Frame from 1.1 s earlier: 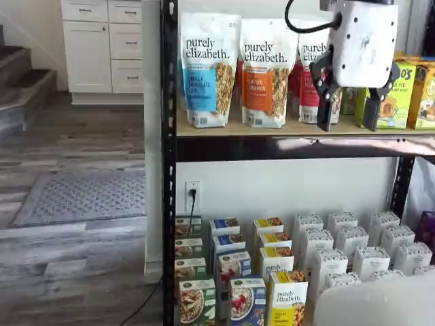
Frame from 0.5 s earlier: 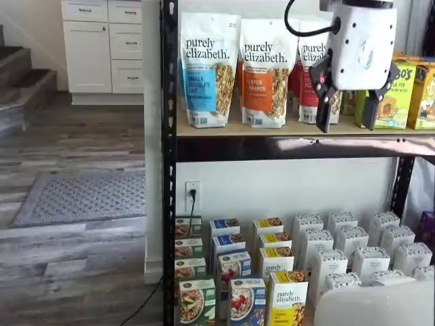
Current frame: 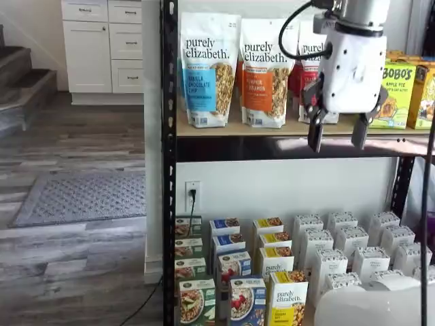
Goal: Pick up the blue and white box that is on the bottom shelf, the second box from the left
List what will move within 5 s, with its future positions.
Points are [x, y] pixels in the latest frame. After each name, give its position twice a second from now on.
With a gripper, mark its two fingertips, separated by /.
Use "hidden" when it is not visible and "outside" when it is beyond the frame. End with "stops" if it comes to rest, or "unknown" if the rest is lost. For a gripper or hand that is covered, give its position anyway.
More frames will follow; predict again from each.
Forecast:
robot gripper with black fingers: [315, 152]/[359, 149] [307, 179]/[350, 177] [302, 200]/[345, 197] [300, 212]/[341, 209] [294, 223]/[334, 219] [284, 232]/[323, 229] [275, 238]/[312, 236] [270, 244]/[307, 243] [265, 257]/[301, 255] [260, 269]/[296, 266] [257, 280]/[291, 277]

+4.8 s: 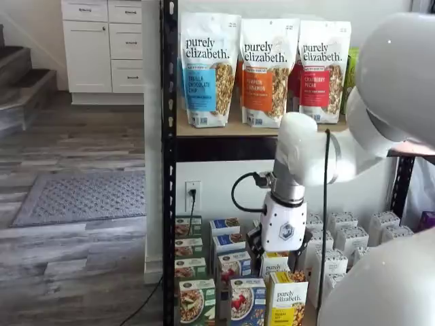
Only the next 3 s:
robot gripper with black fingers: [258, 276]/[292, 273] [255, 286]/[288, 283] [253, 292]/[285, 289] [251, 295]/[283, 292] [249, 296]/[280, 293] [246, 296]/[277, 293] [244, 296]/[274, 293]

